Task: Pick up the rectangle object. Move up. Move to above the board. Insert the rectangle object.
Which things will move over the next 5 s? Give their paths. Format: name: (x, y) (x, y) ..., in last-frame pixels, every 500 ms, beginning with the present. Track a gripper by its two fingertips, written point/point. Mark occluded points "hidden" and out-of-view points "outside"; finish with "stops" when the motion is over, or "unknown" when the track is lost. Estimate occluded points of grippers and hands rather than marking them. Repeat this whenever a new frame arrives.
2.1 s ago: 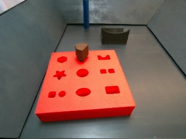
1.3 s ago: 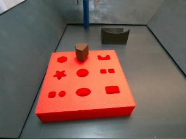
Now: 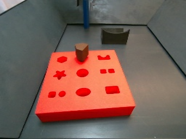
blue rectangular peg: (86, 14) (85, 13) (84, 12) (84, 12) (84, 9) (88, 5) (91, 1) (91, 0) (90, 1) (90, 3) (89, 4)
gripper: (91, 10)/(79, 7) (89, 9)/(81, 7) (88, 8)/(82, 6) (88, 8)/(82, 7) (88, 1)/outside outside outside outside outside outside outside

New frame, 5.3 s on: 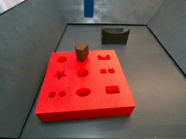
blue rectangular peg: (89, 5) (101, 10) (112, 14) (116, 22) (119, 31) (124, 37) (124, 46) (120, 55) (118, 62) (117, 69) (116, 74)
gripper: outside outside outside outside (132, 18)/(116, 13) (137, 33)/(125, 25) (134, 45)/(127, 36) (129, 54)/(122, 44) (126, 63)/(120, 52) (125, 68)/(120, 58) (121, 79)/(117, 68)

